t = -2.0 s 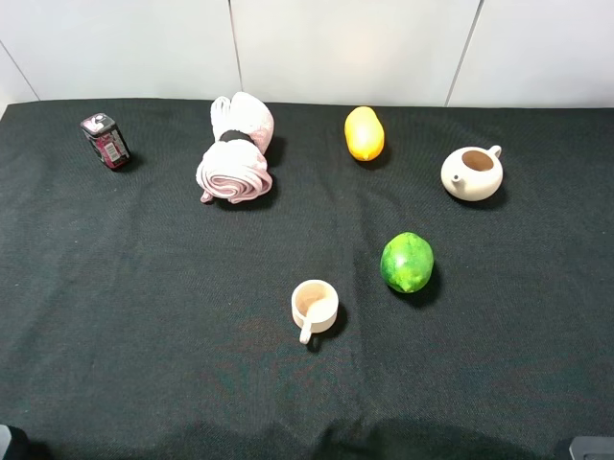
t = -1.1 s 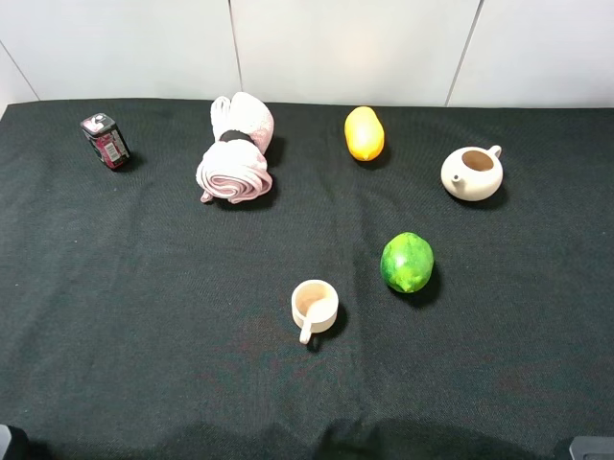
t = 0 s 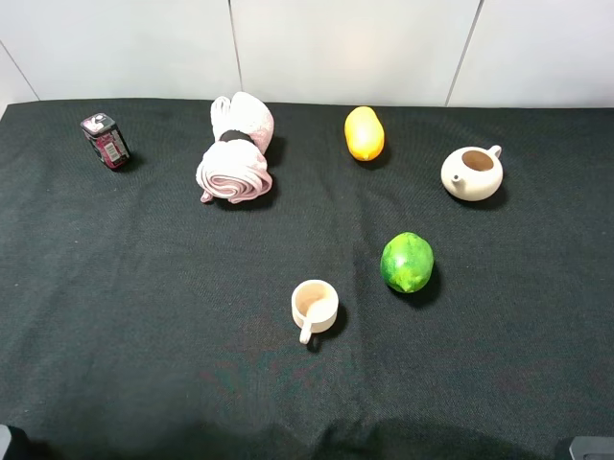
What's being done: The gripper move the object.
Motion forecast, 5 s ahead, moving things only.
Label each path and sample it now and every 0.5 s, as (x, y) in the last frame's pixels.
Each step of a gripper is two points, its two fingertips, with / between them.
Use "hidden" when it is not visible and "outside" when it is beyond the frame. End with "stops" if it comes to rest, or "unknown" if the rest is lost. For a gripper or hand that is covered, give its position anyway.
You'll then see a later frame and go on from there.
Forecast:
black robot gripper: outside outside (0, 69)/(21, 98) (4, 67)/(38, 95) (10, 63)/(67, 91) (17, 60)/(96, 87) (41, 80)/(109, 101) (65, 102)/(124, 120) (80, 124)/(134, 140) (93, 146)/(143, 158) (98, 149)/(140, 159)

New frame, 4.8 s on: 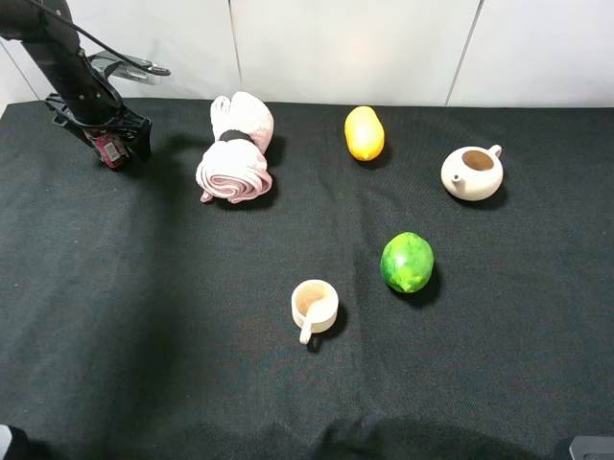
black and pink gum container: (106, 142) (107, 143) (107, 141) (90, 120) (70, 90) (48, 68) (40, 81) (74, 121) (137, 163) (185, 209) (203, 247)
black robot gripper: (96, 148)/(145, 160) (101, 150)/(132, 158) (102, 149)/(131, 156) (83, 129)/(116, 138) (62, 100)/(100, 110) (39, 78)/(82, 90) (31, 90)/(78, 103) (66, 128)/(112, 141) (132, 168)/(172, 181) (178, 212)/(215, 224) (195, 248)/(230, 261)

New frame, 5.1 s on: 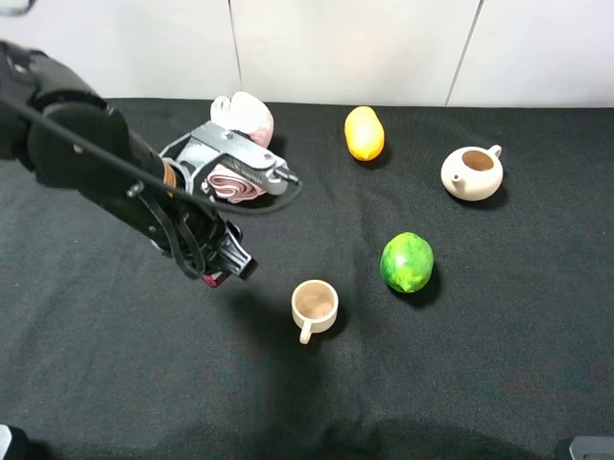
black and pink gum container: (207, 256) (235, 269) (261, 287) hidden hidden hidden hidden (263, 287) stops
small cream cup: (315, 309) (315, 309) (315, 309) (320, 309) (329, 310) (326, 311) stops
black robot gripper: (199, 257)/(233, 270) (227, 271)/(260, 284) (251, 287)/(283, 300) (248, 287)/(292, 304) (242, 285)/(304, 310) (239, 281)/(302, 306) (237, 277)/(299, 302) (239, 265)/(305, 292) (241, 247)/(312, 275) (212, 217)/(291, 248) (148, 167)/(251, 208)

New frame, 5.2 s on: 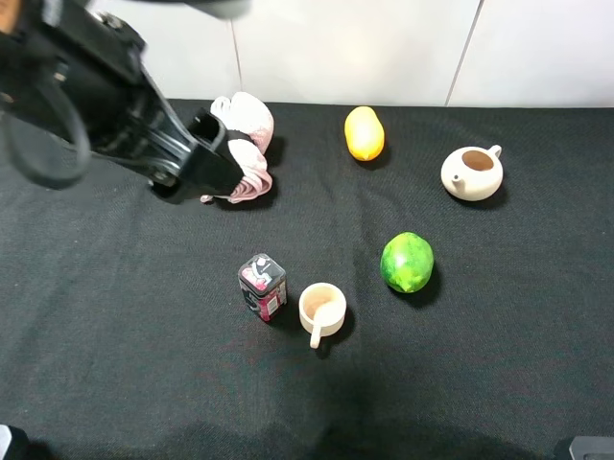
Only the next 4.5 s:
black robot gripper: (119, 146)/(234, 190) (5, 116)/(144, 177) outside outside outside outside outside outside outside outside

